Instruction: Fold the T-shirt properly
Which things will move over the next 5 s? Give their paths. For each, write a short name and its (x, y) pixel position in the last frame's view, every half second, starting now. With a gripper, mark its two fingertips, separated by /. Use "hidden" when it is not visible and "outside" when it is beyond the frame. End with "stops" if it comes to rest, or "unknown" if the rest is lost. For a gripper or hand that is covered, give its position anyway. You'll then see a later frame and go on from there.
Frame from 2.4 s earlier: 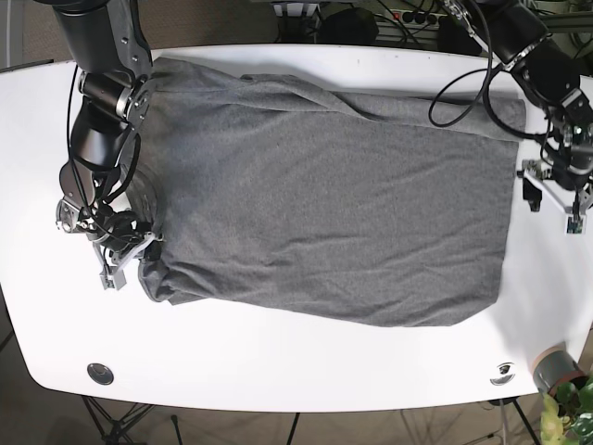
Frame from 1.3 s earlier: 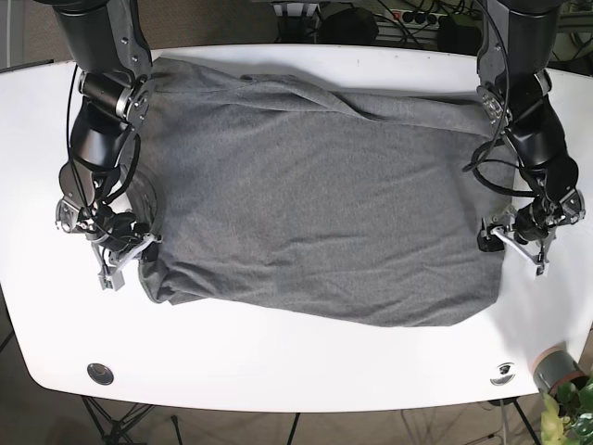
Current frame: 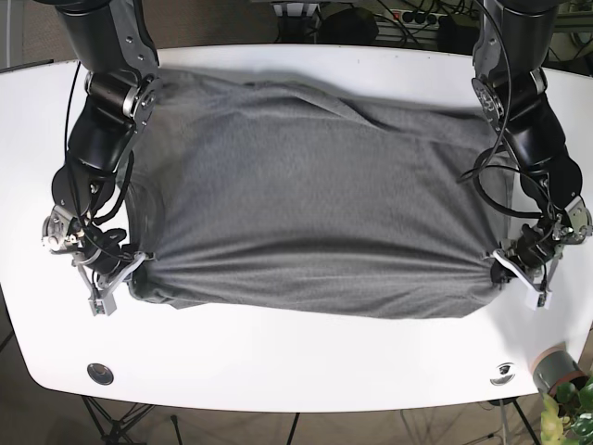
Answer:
gray T-shirt: (313, 201) (315, 285) (330, 370) (330, 388) (307, 304) (301, 242) (300, 220) (306, 196) (313, 184) (321, 176) (321, 176)
robot's left gripper: (500, 284)/(498, 284) (527, 356)/(526, 356) outside outside (534, 317)/(532, 317) (524, 235)/(522, 235) (515, 182)/(514, 181) (524, 153)/(523, 153) (534, 138)/(518, 132) (577, 130)/(548, 125) (539, 160)/(509, 152)
robot's right gripper: (140, 280)/(137, 280) (132, 351)/(129, 351) outside outside (93, 297)/(90, 297) (109, 203)/(106, 204) (113, 150)/(110, 150) (130, 121)/(126, 122) (136, 91)/(114, 95) (106, 75)/(71, 78) (143, 109)/(109, 115)

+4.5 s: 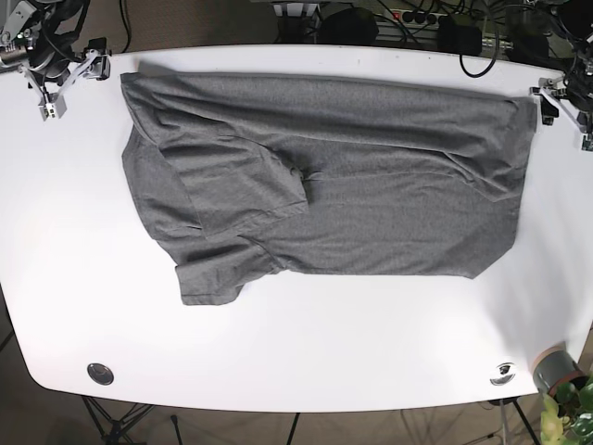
robot's left gripper: (577, 130)/(548, 125) (539, 160)/(509, 152) (523, 145)/(504, 139) (526, 138)/(508, 132) (536, 147)/(517, 141) (557, 186)/(523, 175) (551, 230)/(516, 218) (543, 226)/(508, 214) (544, 226)/(509, 214) (557, 237)/(518, 235) (532, 256)/(491, 263)
robot's right gripper: (106, 75)/(71, 78) (143, 109)/(109, 115) (166, 114)/(141, 121) (124, 96)/(113, 99) (121, 106)/(90, 114) (146, 165)/(106, 177) (168, 234)/(129, 248) (184, 265)/(149, 274) (201, 261)/(167, 266) (207, 262)/(193, 264) (202, 264)/(198, 265)

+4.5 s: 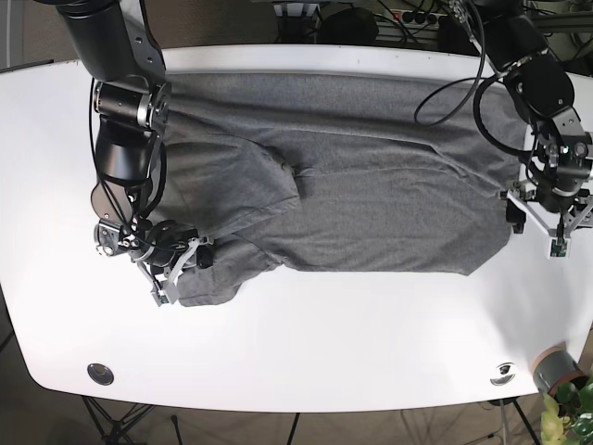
gray T-shirt: (316, 174) (316, 175) (316, 176) (315, 179) (315, 193) (313, 187) (304, 166) (298, 162) (298, 162) (296, 166) (293, 180)
robot's left gripper: (557, 237)/(518, 235) (532, 256)/(491, 263) (516, 251)/(479, 261) (493, 263)/(493, 263) (499, 271)/(498, 271) (500, 258)/(499, 258) (493, 213)/(493, 213) (512, 193)/(479, 184) (507, 222)/(471, 210) (488, 180)/(456, 169) (501, 195)/(471, 189)
robot's right gripper: (207, 262)/(193, 264) (202, 264)/(198, 265) (202, 263)/(197, 264) (200, 269)/(198, 269) (172, 287)/(169, 288) (150, 259)/(147, 261) (144, 211)/(140, 212) (139, 174)/(106, 180) (143, 200)/(104, 207) (166, 180)/(153, 184) (159, 193)/(149, 195)

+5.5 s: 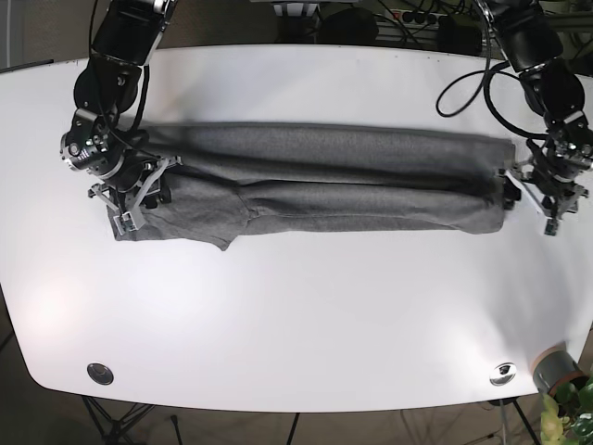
gray T-shirt: (304, 181) (304, 181) (304, 181) (302, 182) (285, 184) (264, 184) stops
robot's left gripper: (538, 216)/(506, 208) (536, 199)/(504, 200) (511, 199)/(483, 204) (492, 198)/(490, 199) (449, 223)/(446, 222) (360, 233)/(357, 231) (342, 228)/(338, 227) (314, 235)/(286, 217) (360, 243)/(330, 224) (426, 228)/(397, 214) (455, 214)/(426, 204)
robot's right gripper: (164, 201)/(153, 204) (168, 198)/(156, 201) (168, 198)/(157, 200) (173, 197)/(162, 200) (174, 197)/(162, 199) (174, 196)/(162, 199) (174, 196)/(162, 199) (173, 195)/(162, 197) (175, 209)/(163, 212) (249, 201)/(214, 220) (316, 195)/(285, 215)

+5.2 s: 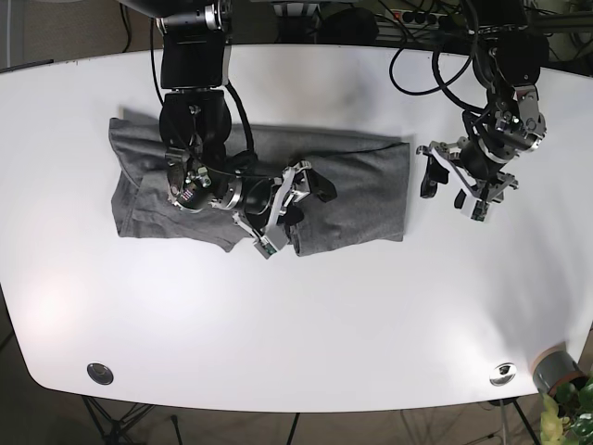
robot's right gripper: (329, 198)/(299, 216) (318, 218)/(285, 233) (316, 210)/(284, 223) (337, 205)/(311, 218) (319, 200)/(316, 201) (309, 213)/(306, 214) (286, 210)/(276, 213) (298, 192)/(271, 201) (321, 176)/(295, 187) (308, 173)/(305, 174) (307, 167)/(305, 169)

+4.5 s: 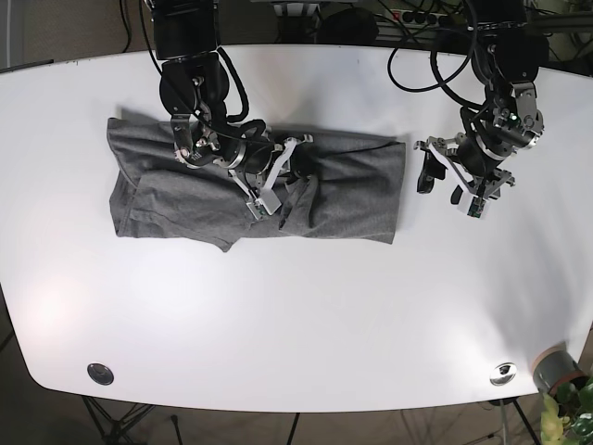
gray T-shirt: (255, 183) (254, 182) (252, 181) (252, 181) (252, 181) (252, 181) (252, 181) (254, 181) (259, 182) (268, 186) (282, 188)
robot's left gripper: (454, 203)/(425, 193) (453, 203)/(424, 193) (454, 203)/(425, 193) (434, 210)/(405, 197) (392, 225)/(364, 210) (376, 215)/(373, 213) (373, 202)/(370, 200) (376, 202)/(373, 200) (376, 201)/(373, 200) (373, 204)/(370, 202) (368, 204)/(365, 203)
robot's right gripper: (308, 173)/(305, 174) (307, 167)/(305, 169) (293, 161)/(290, 162) (237, 179)/(212, 185) (161, 206)/(127, 208) (115, 204)/(86, 190) (127, 203)/(98, 190) (176, 192)/(144, 185) (171, 190)/(167, 189) (172, 204)/(167, 205) (267, 202)/(262, 205)

